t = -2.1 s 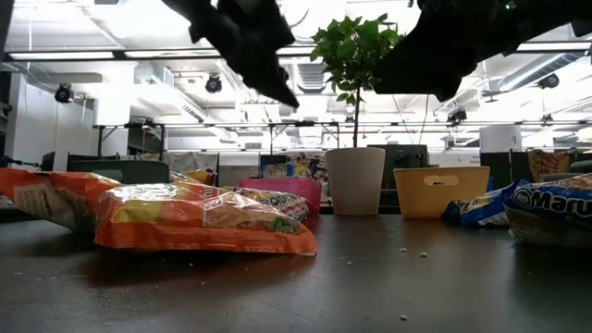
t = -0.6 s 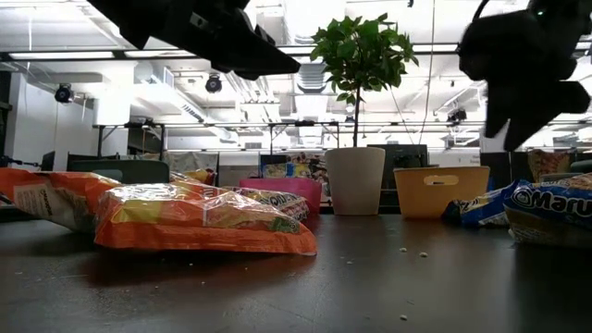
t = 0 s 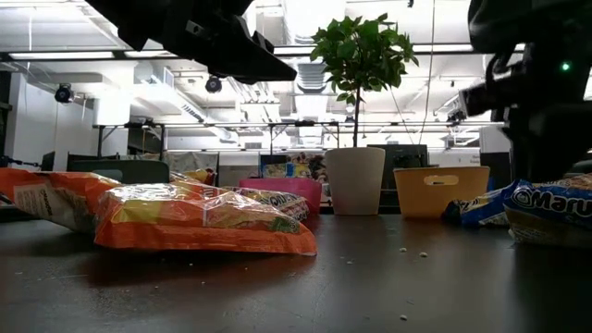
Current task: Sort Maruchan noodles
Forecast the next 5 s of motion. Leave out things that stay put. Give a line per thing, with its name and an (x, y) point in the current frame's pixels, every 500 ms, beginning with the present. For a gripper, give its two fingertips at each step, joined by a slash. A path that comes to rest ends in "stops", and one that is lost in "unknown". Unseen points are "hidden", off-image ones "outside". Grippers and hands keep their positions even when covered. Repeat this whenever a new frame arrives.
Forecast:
blue ramen packet: (492, 206) (465, 200) (411, 203) (389, 206) stops
left gripper: (296, 77)/(294, 72) (296, 78)/(294, 73) (298, 72)/(297, 67) (311, 82)/(309, 77) (327, 100)/(325, 95) (344, 124)/(343, 119) (369, 159)/(368, 155) (364, 173)/(363, 169) (359, 187)/(358, 183) (360, 200)/(358, 196) (362, 214)/(359, 210)
right gripper: (521, 196)/(539, 202) (489, 199)/(497, 201) (429, 196)/(435, 198) (409, 181)/(414, 184) (409, 160)/(414, 163) (415, 161)/(427, 170) (429, 173)/(452, 193) (425, 180)/(451, 198) (421, 187)/(451, 204) (406, 185)/(440, 204) (388, 182)/(427, 204)

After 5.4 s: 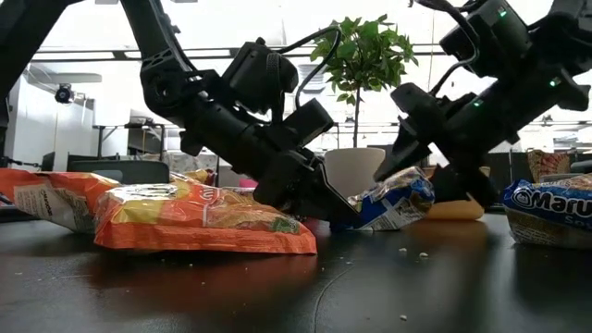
blue ramen packet: (386, 202) (383, 197) (376, 163) (365, 125) (353, 114) (346, 103) (345, 100) (344, 100) (342, 101) (331, 113) (304, 142)
left gripper: (363, 224)/(360, 219) (353, 200)/(351, 195) (318, 136)/(316, 133) (281, 91)/(279, 88) (280, 137)/(278, 134) (283, 166)/(281, 164) (277, 182)/(275, 179) (275, 182)/(273, 179) (277, 177)/(275, 174) (279, 168)/(277, 165) (280, 154)/(278, 151)
right gripper: (376, 179)/(418, 203) (377, 180)/(403, 194) (369, 146)/(386, 157) (360, 108)/(372, 118) (350, 99)/(361, 107) (346, 88)/(356, 96) (344, 86)/(354, 94) (342, 87)/(353, 95) (341, 88)/(351, 95) (328, 100)/(337, 107) (299, 131)/(307, 137)

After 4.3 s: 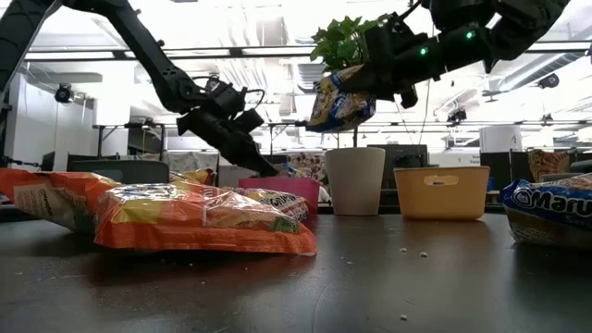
blue ramen packet: (341, 102) (314, 130) (288, 159) (281, 165) (282, 168) (283, 169) (283, 174) (284, 176) (285, 175) stops
left gripper: (278, 174)/(277, 171) (280, 160)/(278, 157) (281, 145)/(279, 143) (281, 146)/(279, 143) (274, 151)/(272, 148) (273, 150)/(271, 147) (271, 155)/(269, 152) (273, 156)/(271, 153) (274, 154)/(272, 151) (271, 150)/(269, 147) (274, 140)/(272, 137)
right gripper: (339, 88)/(350, 95) (311, 119)/(319, 125) (282, 149)/(288, 155) (273, 158)/(280, 163) (273, 163)/(280, 167) (277, 158)/(284, 161) (273, 153)/(279, 154) (277, 163)/(283, 164) (283, 171)/(289, 172) (286, 160)/(292, 161) (312, 150)/(318, 150)

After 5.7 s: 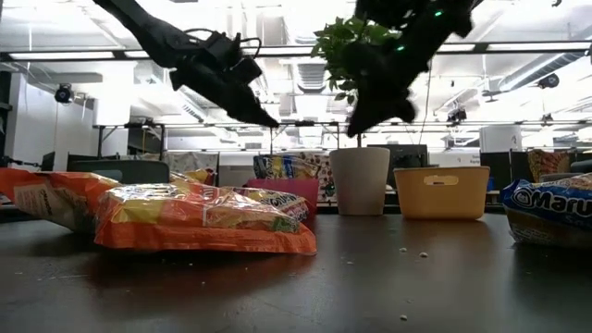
orange chicken ramen packet: hidden hidden hidden hidden hidden (507, 208) (424, 210) (403, 211) (403, 211) (401, 211) (396, 205)
left gripper: (278, 127)/(277, 124) (283, 107)/(280, 104) (288, 87)/(284, 84) (290, 83)/(286, 79) (290, 89)/(287, 85) (290, 95)/(288, 90) (296, 103)/(294, 98) (326, 139)/(324, 135) (334, 178)/(333, 173) (334, 201)/(332, 196) (335, 207)/(333, 202)
right gripper: (348, 135)/(353, 133) (434, 133)/(452, 139) (520, 131)/(551, 144) (549, 145)/(579, 157) (539, 168)/(560, 176) (529, 192)/(540, 195) (441, 170)/(447, 171) (436, 175)/(446, 179) (426, 186)/(457, 198) (409, 186)/(454, 208) (386, 180)/(443, 203)

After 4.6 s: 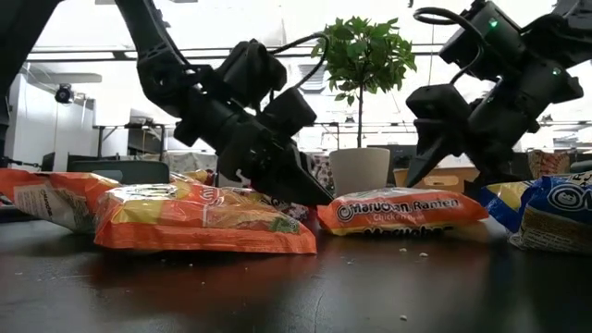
orange chicken ramen packet: (401, 211) (395, 204) (390, 195) (385, 180) (377, 161) (371, 151) (365, 142) (362, 134) (354, 115) (341, 94) (334, 84)
left gripper: (334, 204)/(332, 200) (335, 208)/(333, 203) (334, 185)/(332, 181) (305, 114)/(303, 110) (242, 23)/(240, 18) (201, 7)/(198, 3) (198, 6)/(195, 4) (201, 19)/(199, 14) (204, 24)/(203, 19) (211, 35)/(209, 30) (207, 42)/(205, 37)
right gripper: (405, 186)/(453, 209) (381, 178)/(441, 201) (370, 167)/(428, 188) (367, 149)/(416, 170) (361, 130)/(406, 152) (355, 121)/(400, 142) (350, 112)/(394, 134) (349, 105)/(391, 125) (345, 86)/(382, 105) (336, 67)/(370, 85) (331, 57)/(362, 73)

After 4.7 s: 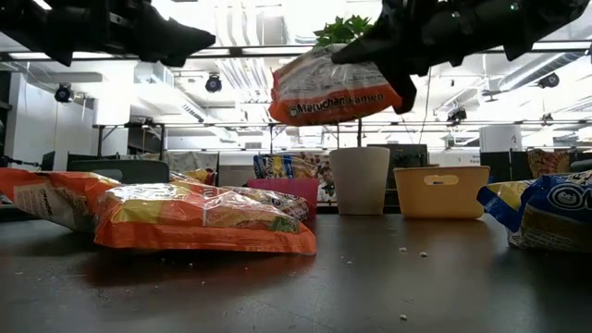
orange chicken ramen packet: (336, 86) (332, 82) (328, 71) (339, 65) (349, 65) (350, 65) (345, 62) (325, 53) (252, 20) (204, 0) (192, 0)
left gripper: (215, 42)/(213, 37) (201, 42)/(200, 38) (217, 39)/(213, 31) (246, 42)/(239, 30) (280, 60)/(275, 46) (305, 68)/(306, 56) (308, 63)/(311, 55) (292, 50)/(294, 47) (228, 19)/(230, 18) (186, 0)/(189, 0) (178, 0)/(181, 0)
right gripper: (332, 59)/(364, 77) (331, 55)/(360, 71) (329, 47)/(355, 61) (338, 41)/(359, 53) (345, 40)/(363, 49) (345, 39)/(363, 48) (345, 30)/(369, 43) (341, 22)/(373, 41) (314, 41)/(357, 68) (277, 41)/(323, 68) (225, 16)/(260, 26)

